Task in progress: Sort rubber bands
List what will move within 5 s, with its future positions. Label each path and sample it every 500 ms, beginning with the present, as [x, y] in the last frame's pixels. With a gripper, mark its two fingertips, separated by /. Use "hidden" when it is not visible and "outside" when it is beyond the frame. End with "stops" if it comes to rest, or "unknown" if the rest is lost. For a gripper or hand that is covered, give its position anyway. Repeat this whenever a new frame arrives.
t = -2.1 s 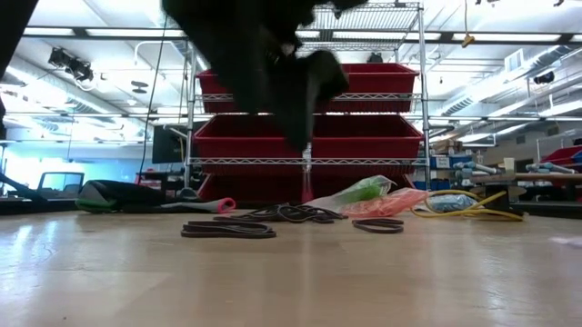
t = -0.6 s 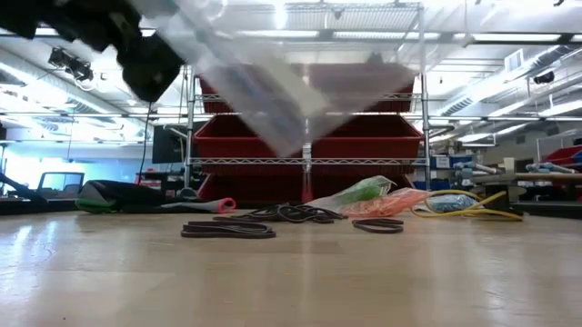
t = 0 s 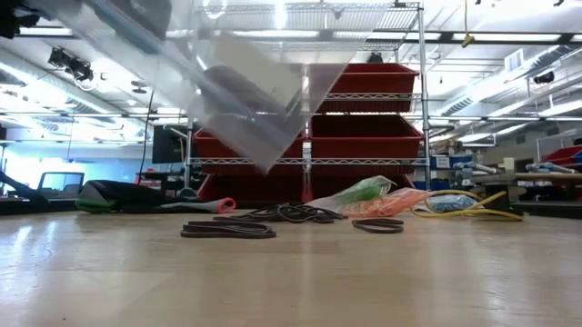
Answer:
clear plastic zipper bag: [227, 55] [209, 259] [209, 259] [209, 259] [209, 260] [213, 258] [181, 211] [173, 159] [173, 107] [173, 56] [189, 56]
robot's left gripper: outside outside [152, 25]/outside [160, 21]/outside [160, 21]/outside [160, 20]/outside [160, 19]/outside outside outside [194, 31]/outside [172, 10]/outside
robot's right gripper: outside outside [239, 44]/[249, 55] [238, 171]/[260, 171] [240, 211]/[262, 205] [246, 253]/[259, 246] [234, 150]/[234, 150] [244, 9]/[244, 9] outside outside outside

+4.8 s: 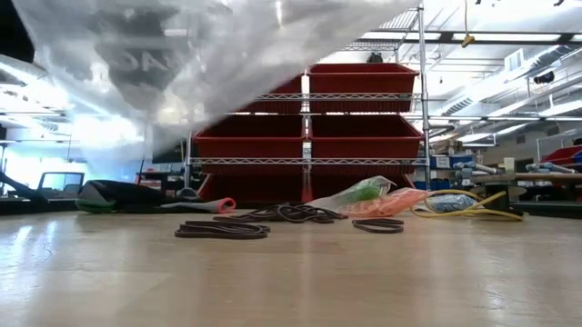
clear plastic zipper bag: [173, 55] [214, 59] [195, 50] [208, 62] [220, 75] [223, 77] [216, 77] [214, 92] [240, 164] [266, 236] [280, 279]
robot's left gripper: [176, 8]/outside [159, 14]/outside outside outside outside outside outside [193, 21]/[193, 20] outside [170, 99]/[170, 99] [178, 106]/[177, 103]
robot's right gripper: outside outside outside outside outside outside outside [257, 10]/[262, 11] [270, 23]/[279, 27] [266, 22]/[273, 36] [285, 219]/[289, 212]

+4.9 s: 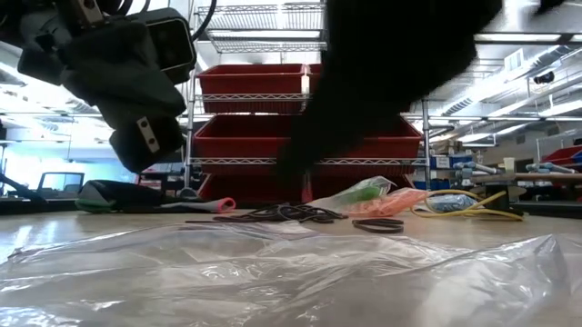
clear plastic zipper bag: [282, 280] [273, 277] [270, 245] [290, 174] [306, 136] [289, 123] [261, 103] [239, 144] [246, 136] [236, 95] [232, 97]
robot's left gripper: [177, 108]/[176, 104] [181, 100]/[179, 96] [180, 100]/[179, 96] [191, 18]/[190, 12] [224, 77]/[210, 22] [227, 112]/[210, 29] [214, 50]/outside [196, 63]/[196, 62] [203, 93]/[202, 93] [167, 16]/[167, 16] [159, 33]/[159, 33]
robot's right gripper: [277, 180]/[282, 177] [290, 256]/[294, 248] [272, 216]/[272, 216] [301, 62]/[301, 62] [303, 50]/[303, 50] [297, 42]/[297, 42] [275, 55]/[275, 55] [285, 45]/[289, 46] outside outside outside

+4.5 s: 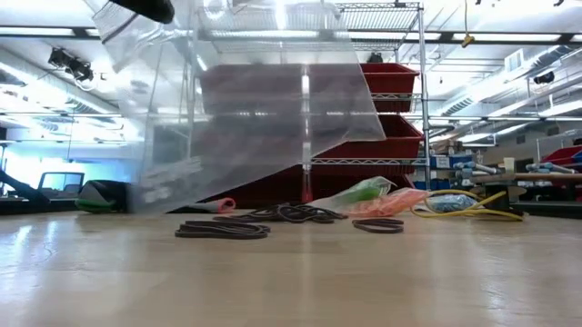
clear plastic zipper bag: [236, 95] [232, 97] [227, 98] [223, 100] [227, 82] [235, 91] [236, 64] [199, 83] [190, 97] [209, 94] [174, 72]
robot's left gripper: [167, 16]/[167, 16] [159, 33]/[159, 33] [162, 28]/[162, 28] [151, 16]/[151, 16] outside [179, 11]/[179, 11] outside outside outside outside outside

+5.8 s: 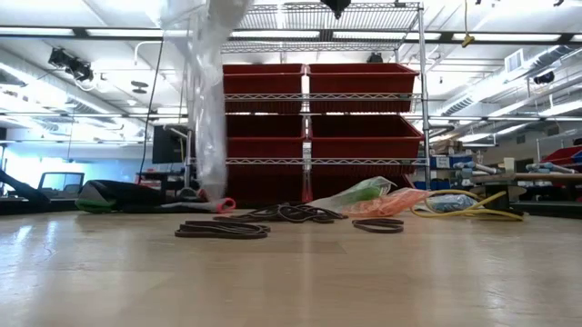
clear plastic zipper bag: [207, 73] [228, 64] [231, 64] [243, 59] [245, 63] [235, 81] [229, 84] [223, 86] [224, 88] [245, 97] [271, 100]
robot's left gripper: outside outside outside outside outside outside outside outside outside outside/[269, 1] [259, 38]/[239, 44]
robot's right gripper: outside outside/[255, 7] outside/[252, 6] [251, 10]/[252, 11] [247, 13]/[247, 14] [266, 34]/[266, 34] [287, 52]/[287, 52] [269, 38]/[269, 38] stops

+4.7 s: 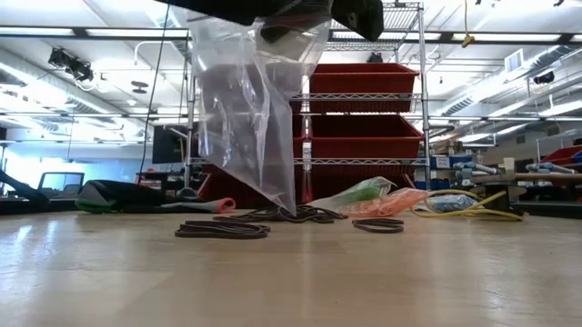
clear plastic zipper bag: [255, 100] [285, 100] [275, 100] [258, 107] [291, 116] [293, 116] [286, 113] [286, 112] [286, 111] [258, 104] [260, 112]
robot's left gripper: [275, 15]/[257, 20] [253, 47]/[232, 55] [250, 39]/[223, 30] outside [275, 32]/[255, 33] [226, 65]/[193, 66] [213, 97]/[184, 102] [190, 113]/[161, 117] [220, 72]/[198, 78] outside outside
robot's right gripper: [268, 37]/[268, 37] [268, 36]/[268, 36] [271, 40]/[271, 40] [282, 41]/[282, 41] [280, 28]/[280, 28] [279, 27]/[279, 27] [280, 27]/[280, 27] [282, 31]/[282, 31] [296, 34]/[296, 34] [289, 26]/[289, 26] [270, 18]/[270, 18]

